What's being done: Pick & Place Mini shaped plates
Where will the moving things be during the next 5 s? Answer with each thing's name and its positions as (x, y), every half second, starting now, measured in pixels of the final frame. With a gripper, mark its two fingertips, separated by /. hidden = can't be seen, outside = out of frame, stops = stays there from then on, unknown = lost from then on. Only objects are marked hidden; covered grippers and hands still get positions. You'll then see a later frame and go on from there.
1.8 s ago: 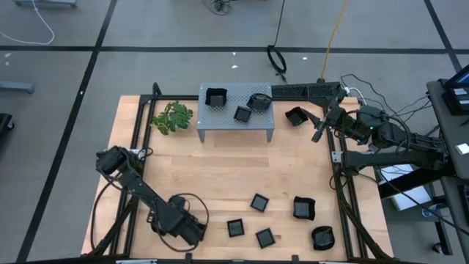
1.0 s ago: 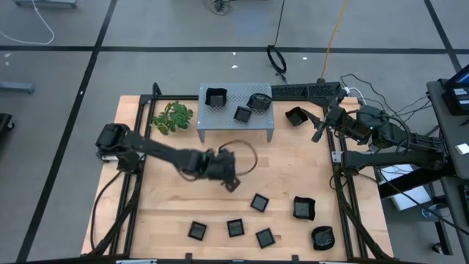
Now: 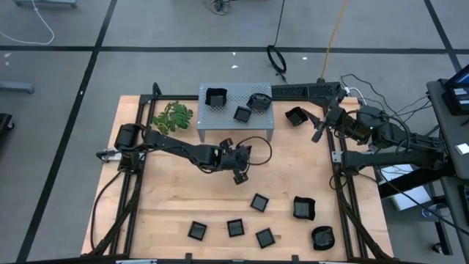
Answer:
rounded black mini dish: (241, 154) (239, 161) (240, 164) stops
robot's left gripper: (244, 159)/(245, 160) (242, 165)/(243, 166) (242, 165)/(243, 167) (241, 173)/(245, 182) (209, 218)/(217, 225) (202, 237)/(211, 242) (203, 222)/(211, 228) (209, 212)/(214, 217) (227, 196)/(228, 196) (221, 204)/(225, 209) (222, 198)/(225, 204)

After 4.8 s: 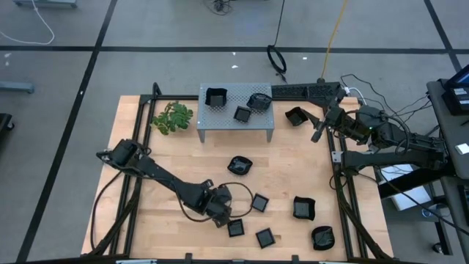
square black mini plate: hidden hidden (225, 196) (231, 195) (237, 151) (242, 115) stops
robot's left gripper: (221, 200)/(225, 207) (223, 198)/(224, 202) (221, 197)/(224, 204) (232, 201)/(232, 202) (242, 158)/(242, 158) (242, 120)/(242, 121) (244, 118)/(244, 118) (243, 114)/(243, 116) (246, 109)/(246, 116) (249, 115)/(251, 123) (250, 132)/(252, 139)

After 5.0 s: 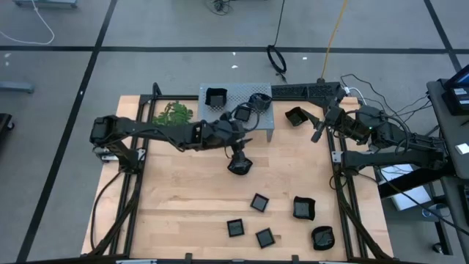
square black mini plate: (259, 202) (259, 202) (259, 202) (259, 202) (259, 176) (258, 150) (255, 123) (247, 113) (242, 111) stops
robot's left gripper: (250, 132)/(252, 139) (262, 174)/(262, 182) (260, 207)/(258, 215) (257, 205)/(255, 212) (254, 205)/(254, 206) (267, 189)/(267, 190) (251, 130)/(251, 130) (241, 114)/(241, 114) (240, 115)/(240, 116) (239, 114)/(239, 117) (247, 118)/(248, 126)

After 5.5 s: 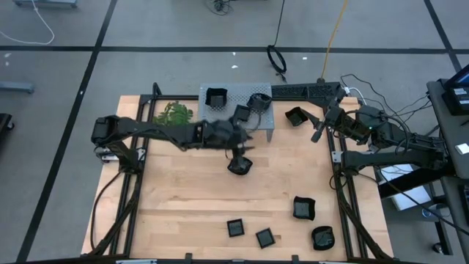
square black mini plate: (235, 227) (235, 227) (235, 227) (235, 227) (235, 224) (234, 218) (239, 211) (247, 175) (248, 129) (243, 113) (244, 112)
robot's left gripper: (254, 139)/(255, 147) (253, 189)/(255, 197) (242, 225)/(241, 234) (238, 234)/(236, 243) (234, 229)/(231, 237) (233, 227)/(232, 231) (242, 222)/(242, 222) (256, 186)/(256, 186) (254, 128)/(254, 129) (247, 120)/(247, 121) (249, 117)/(249, 118)

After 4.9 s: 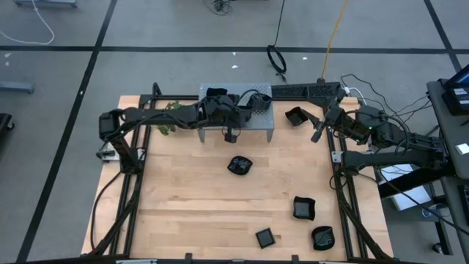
robot's left gripper: (248, 118)/(248, 118) (250, 117)/(250, 117) (247, 114)/(247, 114) (245, 115)/(245, 117) (251, 106)/(251, 114) (263, 131)/(265, 141) (262, 170)/(264, 179) (254, 207)/(252, 217) (258, 229)/(252, 237) (240, 224)/(235, 233) (211, 218)/(206, 227)

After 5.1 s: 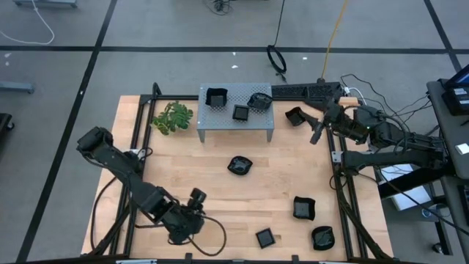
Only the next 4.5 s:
rounded black mini dish: (240, 165) (240, 165) (240, 165) (240, 165) (240, 165) (239, 165) (240, 160) (249, 136) (261, 99) (260, 98)
robot's left gripper: (206, 216)/(201, 225) (204, 201)/(199, 210) (214, 176)/(212, 185) (219, 160)/(220, 170) (220, 163)/(221, 172) (213, 155)/(213, 165) (210, 154)/(210, 164) (209, 153)/(209, 162) (212, 146)/(212, 155) (212, 142)/(213, 151)
robot's right gripper: (298, 111)/(302, 103) (282, 125)/(284, 119) (264, 127)/(264, 121) (254, 156)/(253, 149) (255, 172)/(251, 166) (246, 170)/(242, 166) (245, 170)/(245, 169) (252, 148)/(252, 148) (269, 107)/(269, 107) (268, 105)/(268, 105)

